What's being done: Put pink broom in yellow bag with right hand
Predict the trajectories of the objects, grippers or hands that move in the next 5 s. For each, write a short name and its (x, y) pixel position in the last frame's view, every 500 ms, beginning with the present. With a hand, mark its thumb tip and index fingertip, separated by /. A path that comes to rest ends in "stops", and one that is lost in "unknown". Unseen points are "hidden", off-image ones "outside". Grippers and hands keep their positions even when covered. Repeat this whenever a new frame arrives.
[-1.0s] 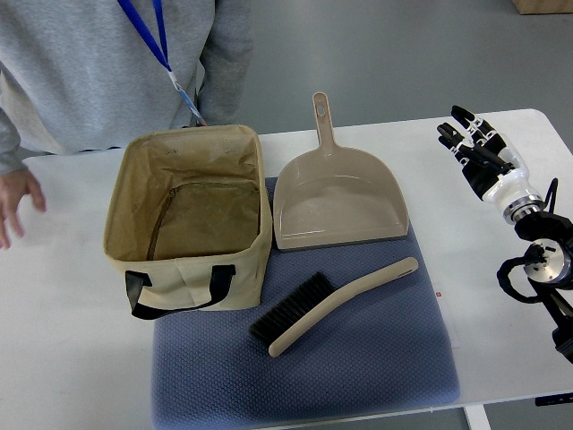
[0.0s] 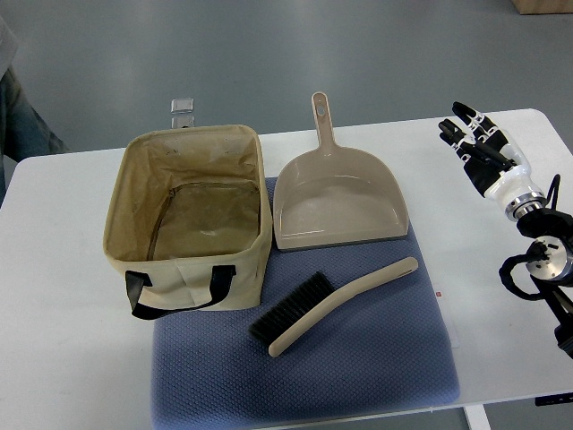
pink broom with black bristles: (328, 305) (328, 305) (328, 305) (328, 305) (328, 305) (328, 305) (328, 305) (328, 305) (326, 302) (334, 268) (342, 184)
white and black robot hand (right): (462, 145)/(455, 105) (477, 127)/(470, 85) (452, 95)/(466, 57) (385, 179)/(376, 134) (368, 254)/(341, 217) (370, 291)/(337, 263) (364, 293)/(331, 272) (365, 295)/(335, 278) (363, 286)/(342, 276) (371, 249)/(354, 241) (385, 160)/(367, 151)

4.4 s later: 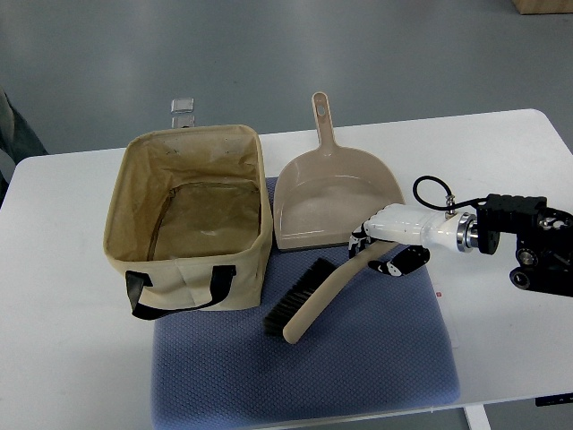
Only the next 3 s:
pink broom with black bristles: (332, 283) (341, 198) (350, 113) (298, 123) (213, 187) (207, 212) (209, 215)
white and black robot hand (right): (369, 264)/(352, 257) (383, 176)/(365, 166) (396, 87)/(378, 75) (367, 79)/(344, 60) (313, 117)/(283, 87) (375, 102)/(365, 58) (410, 105)/(421, 65)

